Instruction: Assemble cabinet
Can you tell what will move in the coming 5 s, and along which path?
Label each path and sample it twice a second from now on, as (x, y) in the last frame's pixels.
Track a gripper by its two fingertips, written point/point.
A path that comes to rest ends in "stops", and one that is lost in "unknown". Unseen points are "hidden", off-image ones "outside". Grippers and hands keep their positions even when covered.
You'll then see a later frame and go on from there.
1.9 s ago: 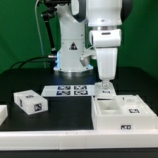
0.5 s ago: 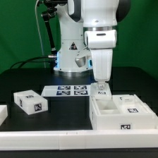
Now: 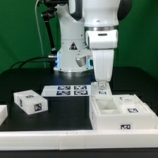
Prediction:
white cabinet door: (101, 90) (101, 90) (101, 92) (101, 94) (102, 98) (106, 103) (108, 105) stops
gripper: (102, 88)/(102, 87) (101, 87)/(101, 87) (98, 89)/(98, 88) (99, 90)/(98, 89) (102, 95)/(101, 95) (107, 103)/(106, 102) (109, 103)/(108, 102) (106, 99)/(101, 92) (99, 81)/(98, 77) (110, 79)/(117, 76) (110, 79)/(117, 77)

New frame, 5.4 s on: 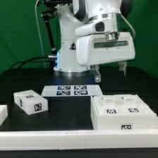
gripper: (102, 81)/(119, 77) (98, 83)/(124, 79) (102, 84)/(130, 80) (98, 94)/(125, 90) (98, 95)/(125, 91) (95, 108)/(124, 105) (96, 109)/(124, 107) (99, 110)/(128, 109) (97, 112)/(127, 110) (101, 112)/(122, 110) (107, 112)/(112, 111)

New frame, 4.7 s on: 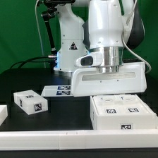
white cabinet door: (108, 105) (107, 103) (105, 100) (105, 96) (104, 96) (103, 94) (104, 94) (108, 101) (109, 105) (109, 108) (109, 108)
white cabinet body: (121, 113) (119, 112) (118, 107) (118, 103) (116, 102) (115, 100) (116, 99) (119, 102) (120, 104) (121, 105) (121, 105)
gripper: (102, 112)/(117, 111) (108, 111)/(110, 111) (109, 103)/(109, 103) (111, 85)/(111, 85) (108, 88)/(108, 88) (108, 77)/(108, 77) (110, 73)/(110, 73) (114, 68)/(114, 68) (114, 65)/(114, 65) (108, 68)/(119, 66) (82, 78)/(111, 74)

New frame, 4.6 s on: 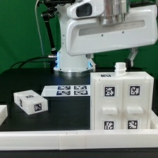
white cabinet top block: (31, 102) (31, 102) (31, 102) (31, 102) (31, 102) (31, 102) (31, 102) (34, 101) (40, 93) (60, 67) (77, 54)
gripper: (104, 69)/(123, 66) (73, 80)/(102, 75) (54, 83)/(83, 78) (42, 87)/(69, 81) (14, 93)/(41, 87) (14, 99)/(40, 93) (19, 103)/(45, 97) (23, 103)/(41, 98) (29, 95)/(47, 90) (47, 67)/(67, 62) (62, 56)/(83, 52)

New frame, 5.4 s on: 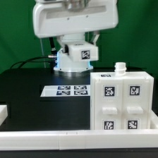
white cabinet top block: (80, 51) (100, 43) (105, 46) (113, 50) (120, 54) (123, 56) (122, 60) (123, 65) (122, 65) stops
gripper: (67, 53)/(88, 50) (85, 44)/(108, 41) (89, 47)/(113, 43) (97, 48)/(122, 45) (104, 57)/(129, 53) (107, 57)/(132, 53) (106, 60)/(131, 56) (106, 66)/(131, 62) (106, 66)/(130, 62) (106, 66)/(130, 62) (105, 65)/(133, 63)

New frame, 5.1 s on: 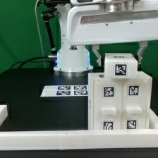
white cabinet door: (108, 109) (109, 108) (111, 108) (112, 107) (111, 108) stops
white cabinet body: (119, 105) (120, 105) (124, 105) stops
white cabinet top block: (121, 65) (119, 65) (123, 65) (127, 65) stops
gripper: (106, 65)/(133, 63) (109, 64)/(135, 65) (116, 63)/(137, 66) (122, 62)/(137, 66) (126, 62)/(135, 67) (126, 53)/(142, 56) (127, 49)/(147, 49) (124, 50)/outside (121, 51)/outside (121, 52)/outside (126, 56)/(150, 51)

